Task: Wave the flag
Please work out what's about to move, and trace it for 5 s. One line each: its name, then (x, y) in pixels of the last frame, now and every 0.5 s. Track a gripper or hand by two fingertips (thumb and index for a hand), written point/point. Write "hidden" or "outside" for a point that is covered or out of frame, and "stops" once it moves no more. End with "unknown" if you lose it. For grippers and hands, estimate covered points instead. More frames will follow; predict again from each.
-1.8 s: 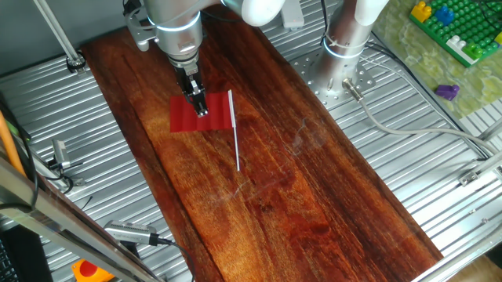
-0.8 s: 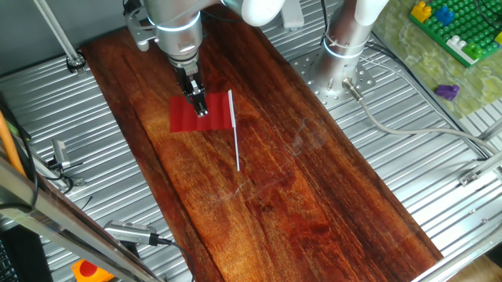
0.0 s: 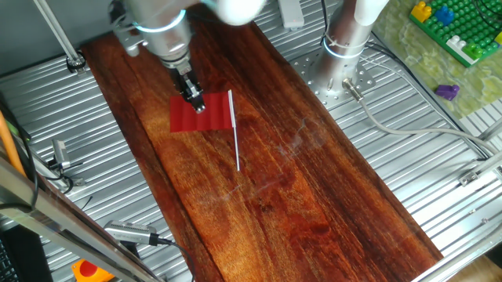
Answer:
gripper: (199, 110)/(189, 96) (197, 104)/(194, 100) (193, 101)/(193, 101) (187, 107)/(187, 107) (184, 113)/(184, 113) (182, 121)/(182, 121) (188, 131)/(188, 131) stops

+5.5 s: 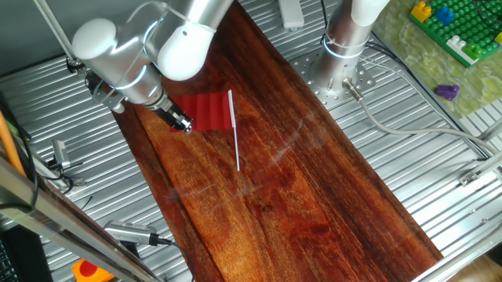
gripper: (188, 131)/(188, 131) (196, 140)/(196, 140) (210, 147)/(210, 147) (221, 146)/(221, 146) (233, 147)/(222, 144) (239, 145)/(227, 143) (241, 145)/(229, 143) (241, 150)/(230, 148) (242, 153)/(230, 150) (242, 155)/(230, 152) (241, 155)/(235, 153)

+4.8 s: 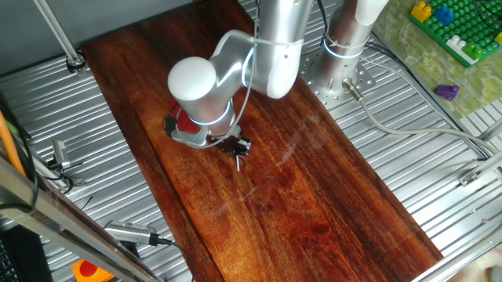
red flag with white stick: (205, 114) (205, 114) (205, 114) (205, 114) (210, 113) (231, 107) (238, 105) (238, 101) (222, 95) (205, 90) (198, 86)
gripper: (241, 155)/(235, 153) (242, 156)/(236, 154) (242, 156)/(236, 155) (242, 157)/(236, 156) (243, 160)/(237, 159) (241, 160)/(239, 159) (241, 159)/(240, 159) (234, 153)/(234, 153) (217, 143)/(216, 143) (198, 134)/(197, 134) (186, 129)/(185, 129)

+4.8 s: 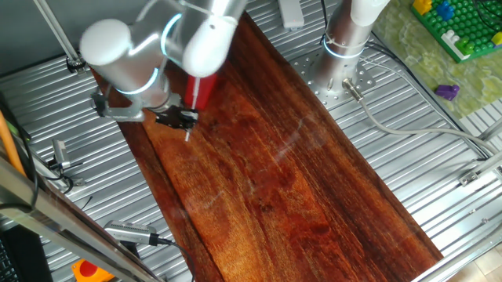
red flag with white stick: (199, 87) (197, 85) (212, 95) (226, 104) (241, 114) (250, 120) (245, 117) (225, 104) (207, 93) stops
gripper: (190, 130)/(189, 130) (187, 131)/(186, 131) (195, 142)/(194, 142) (203, 149)/(202, 149) (211, 160)/(211, 159) (215, 165)/(215, 165) (209, 159)/(208, 158) (198, 141)/(198, 141) (190, 129)/(189, 129) (188, 132)/(187, 131) (192, 132)/(192, 131)

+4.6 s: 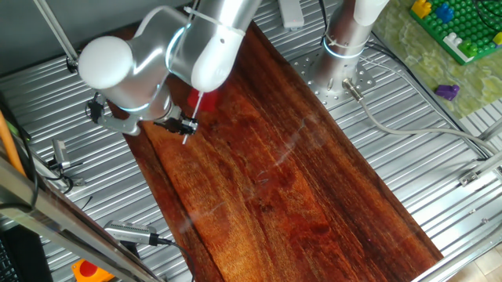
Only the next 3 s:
yellow toy block: (421, 8) (421, 8) (421, 8) (421, 8) (422, 6) (422, 5) (418, 22)
green toy block: (468, 49) (468, 49) (468, 49) (468, 49) (471, 49) (473, 50) (487, 65)
orange toy block: hidden hidden hidden (435, 42) (432, 48) (430, 54) (429, 55)
human hand on the left: outside outside outside (446, 36)/(435, 35) (436, 21)/(426, 23) (426, 5)/(417, 12) (449, 28)/(440, 35)
human hand on the right: outside outside outside (484, 70)/(481, 88) (480, 62)/(474, 74) (476, 53)/(468, 61) outside
gripper: (188, 132)/(187, 132) (194, 131)/(193, 131) (199, 138)/(198, 138) (202, 142)/(201, 142) (202, 145)/(202, 144) stops

